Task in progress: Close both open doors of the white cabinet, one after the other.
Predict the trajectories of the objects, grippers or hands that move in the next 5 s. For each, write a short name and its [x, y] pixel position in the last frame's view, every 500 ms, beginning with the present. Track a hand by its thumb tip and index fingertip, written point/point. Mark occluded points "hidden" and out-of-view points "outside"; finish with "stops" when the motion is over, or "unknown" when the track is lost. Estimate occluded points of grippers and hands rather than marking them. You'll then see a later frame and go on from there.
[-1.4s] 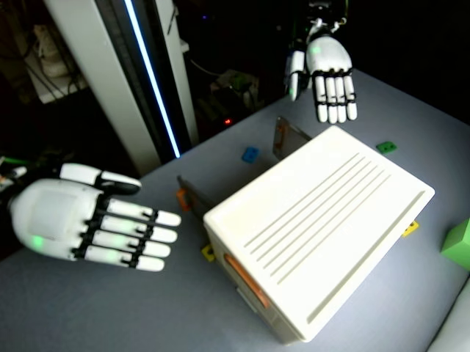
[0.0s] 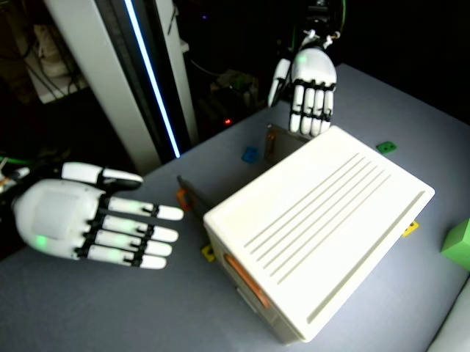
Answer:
translucent cabinet door with orange handle: [287, 150] [286, 155] [285, 161] [284, 166] hidden hidden hidden hidden hidden hidden hidden
translucent cabinet door with orange handle: [198, 204] [198, 204] [198, 204] [198, 204] [198, 204] [198, 204] [198, 204] [205, 200] [214, 196] [225, 194] hidden
left robot hand: [141, 181]/[182, 215] [141, 183]/[182, 217] [141, 185]/[182, 219] [141, 187]/[181, 221] [140, 186]/[180, 221] [142, 179]/[183, 213] [147, 169]/[190, 200] [153, 161]/[199, 186] [163, 154]/[211, 174] [176, 147]/[225, 166] [189, 145]/[239, 160]
right robot hand: [270, 106]/[294, 131] [264, 108]/[285, 134] [258, 110]/[276, 136] [253, 112]/[267, 139] [256, 115]/[268, 141] [266, 112]/[283, 137] [281, 105]/[307, 128] [292, 101]/[323, 121] [297, 99]/[332, 116] stops

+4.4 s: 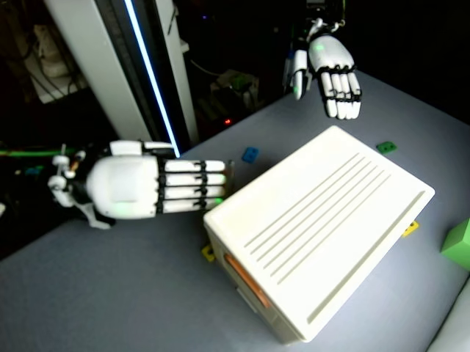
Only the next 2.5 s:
left robot hand: [174, 147]/[224, 166] [188, 145]/[238, 160] [195, 146]/[245, 162] [177, 159]/[225, 182] [157, 165]/[202, 195] [141, 159]/[182, 190]
right robot hand: [298, 98]/[332, 116] [298, 98]/[333, 115] [298, 97]/[334, 114] [300, 97]/[337, 113] [309, 93]/[352, 102] [327, 87]/[383, 78]

